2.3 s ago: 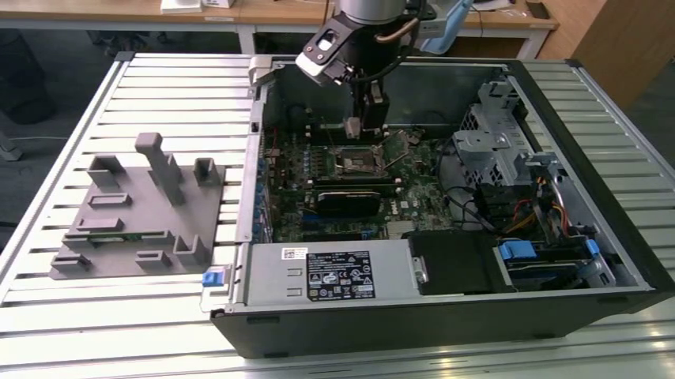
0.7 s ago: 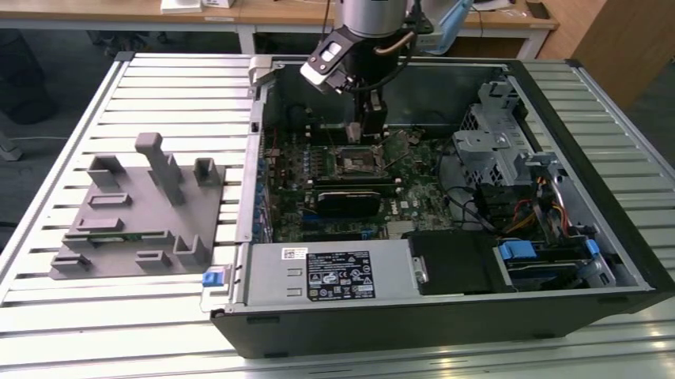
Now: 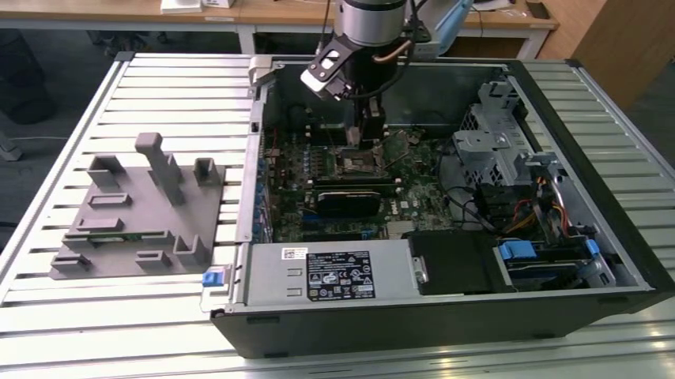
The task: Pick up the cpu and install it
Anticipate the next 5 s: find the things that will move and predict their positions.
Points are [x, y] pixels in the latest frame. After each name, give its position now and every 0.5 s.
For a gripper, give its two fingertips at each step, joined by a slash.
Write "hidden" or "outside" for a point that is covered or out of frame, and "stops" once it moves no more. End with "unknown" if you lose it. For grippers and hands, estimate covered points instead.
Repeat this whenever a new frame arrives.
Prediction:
silver square CPU: [360, 136] [360, 139] [360, 142] [360, 144] [360, 147] [360, 149] [360, 152] [359, 154] stops
gripper: [365, 150]/[361, 132] [365, 154]/[361, 136] [364, 158]/[360, 140] [364, 161]/[360, 143] [363, 163]/[360, 144] [363, 165]/[359, 146] [362, 167]/[359, 149] [362, 168]/[358, 150] stops

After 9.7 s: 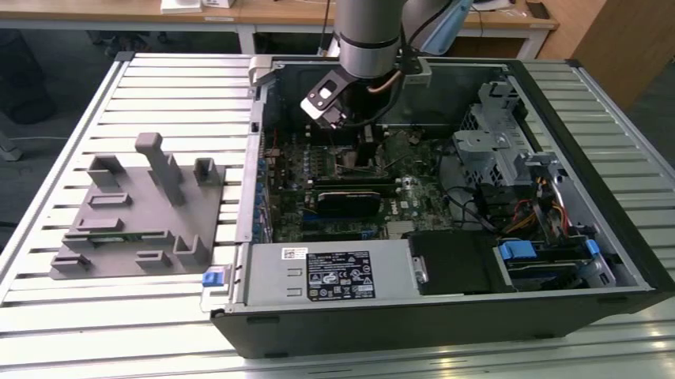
gripper: [361, 168]/[358, 150] [361, 162]/[359, 152] [361, 156]/[360, 155] [361, 154]/[361, 154] [361, 154]/[361, 154] [361, 152]/[361, 152] [361, 150]/[361, 150] [362, 148]/[362, 148] [362, 143]/[362, 143] stops

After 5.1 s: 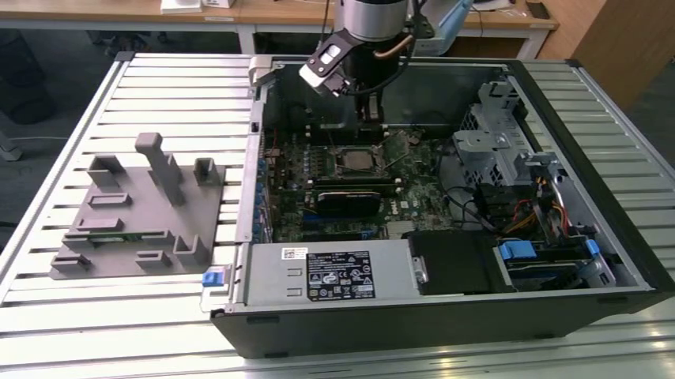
gripper: [364, 140]/[364, 140] [368, 142]/[368, 142] [381, 143]/[381, 142] [390, 143]/[390, 143] [395, 143]/[395, 142] [400, 142]/[399, 142] [403, 140]/[403, 140] [406, 140]/[406, 140] [410, 140]/[410, 140] [414, 140]/[414, 140] [417, 141]/[417, 140]

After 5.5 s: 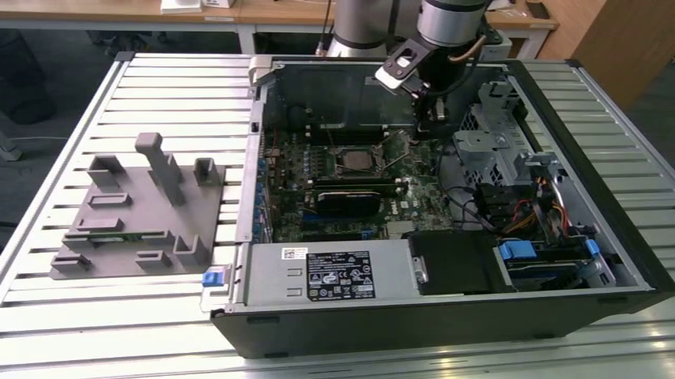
gripper: [418, 141]/[418, 141] [418, 142]/[418, 142] [418, 145]/[417, 144] [416, 147]/[416, 146] [414, 146]/[414, 146] [409, 145]/[409, 145] [403, 145]/[403, 145] [398, 146]/[398, 146] [396, 147]/[396, 146] stops

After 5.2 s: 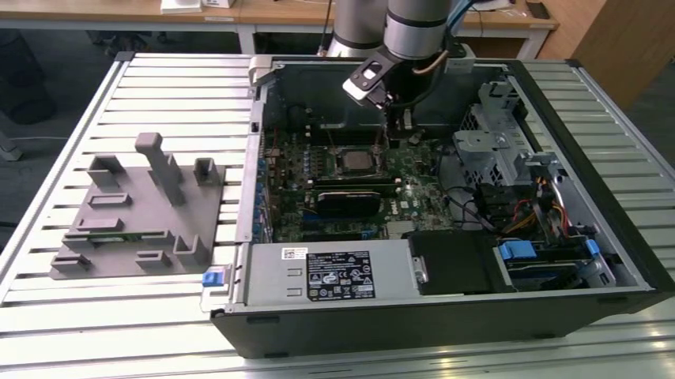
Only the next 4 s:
metal CPU socket retention frame: [377, 144] [369, 150] [362, 156] [358, 159] stops
gripper: [391, 150]/[391, 149] [388, 151]/[388, 150] [384, 151]/[384, 151] [377, 153]/[377, 152] [367, 154]/[367, 153] [364, 154]/[363, 154] stops

